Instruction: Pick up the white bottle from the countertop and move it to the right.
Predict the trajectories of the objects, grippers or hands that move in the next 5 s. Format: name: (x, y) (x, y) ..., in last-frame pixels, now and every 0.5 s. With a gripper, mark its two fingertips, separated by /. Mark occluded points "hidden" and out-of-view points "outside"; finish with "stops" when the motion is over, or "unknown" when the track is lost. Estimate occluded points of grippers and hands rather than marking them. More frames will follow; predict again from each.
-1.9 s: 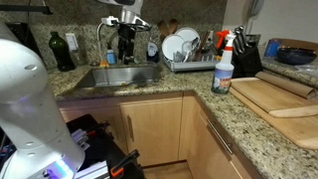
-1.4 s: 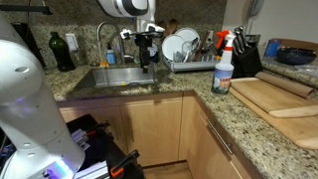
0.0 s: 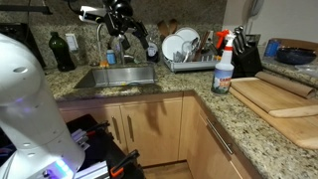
gripper: (130, 47)/(147, 47) (165, 26)/(169, 27) (188, 13)/(183, 10) (186, 12)/(182, 10) (186, 12)/(182, 10) outside (218, 3)/(203, 10) (222, 10)/(204, 15) (214, 27)/(197, 28) (214, 28)/(199, 30) (225, 34)/(211, 32)

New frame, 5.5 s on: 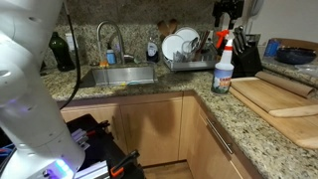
gripper: (231, 29)/(217, 27) (235, 34)/(221, 33) (231, 41)/(220, 39) (232, 38)/(228, 37) (235, 40)/(230, 39) (233, 36)/(223, 34) (233, 35)/(220, 33) (229, 36)/(212, 33) (220, 39)/(203, 34) (236, 34)/(216, 33) (231, 36)/(213, 33)

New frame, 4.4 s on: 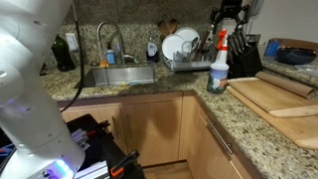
white spray bottle with red trigger: (219, 66) (219, 66) (219, 66) (219, 66) (220, 66) (221, 66) (222, 66) (230, 69) (242, 73) (261, 79) (282, 86)
gripper: (235, 35)/(215, 34) (231, 37)/(213, 33) (232, 36)/(214, 33) (238, 36)/(219, 34) (228, 38)/(217, 35) (222, 37)/(219, 37) (228, 36)/(227, 36) (241, 28)/(240, 28) (261, 32)/(259, 32) (287, 35)/(284, 34) (312, 34)/(309, 34)

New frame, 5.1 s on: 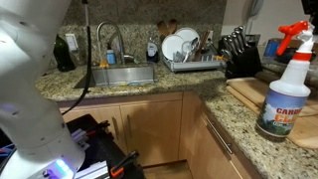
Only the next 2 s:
white spray bottle with red trigger: (288, 88) (291, 99) (294, 104) (295, 106) (297, 107)
gripper: outside/(316, 34) outside outside outside/(316, 49) outside/(311, 27)

